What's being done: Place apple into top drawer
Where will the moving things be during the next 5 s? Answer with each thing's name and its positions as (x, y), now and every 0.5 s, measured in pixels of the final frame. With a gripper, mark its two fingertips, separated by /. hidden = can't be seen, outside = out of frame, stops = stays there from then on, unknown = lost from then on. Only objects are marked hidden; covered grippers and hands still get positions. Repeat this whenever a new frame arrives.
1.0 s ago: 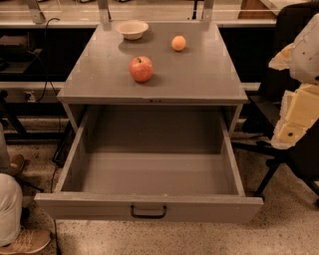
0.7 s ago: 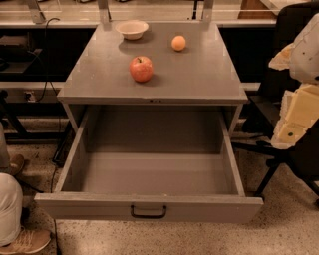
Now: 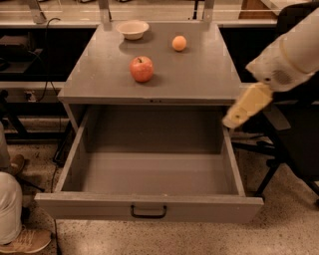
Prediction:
red apple: (142, 69) (142, 69) (142, 69) (142, 69) (142, 69) (142, 69) (142, 69) (143, 69) (149, 69) (174, 69) (181, 79)
robot gripper: (228, 125)/(225, 120) (211, 110)/(209, 106) (207, 106)/(205, 102) (183, 98)/(182, 93) (149, 88)/(149, 82) (130, 87)/(132, 79) (126, 85)/(130, 74) (129, 80)/(133, 69) (140, 77)/(142, 66) (164, 78)/(166, 66) (172, 90)/(174, 76)

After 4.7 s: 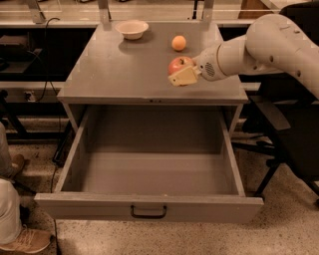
red apple: (181, 71) (181, 83) (181, 95) (176, 113) (167, 129) (162, 138) (156, 142) (151, 146) (148, 148) (159, 151) (191, 159)
robot gripper: (172, 81)/(174, 68) (171, 94)/(174, 81) (171, 107)/(173, 93) (165, 125)/(168, 110) (157, 141)/(160, 127) (153, 149)/(155, 136) (147, 153)/(149, 140) (141, 156)/(143, 144) (139, 158)/(141, 146) (137, 160)/(140, 150) (132, 166)/(135, 159)

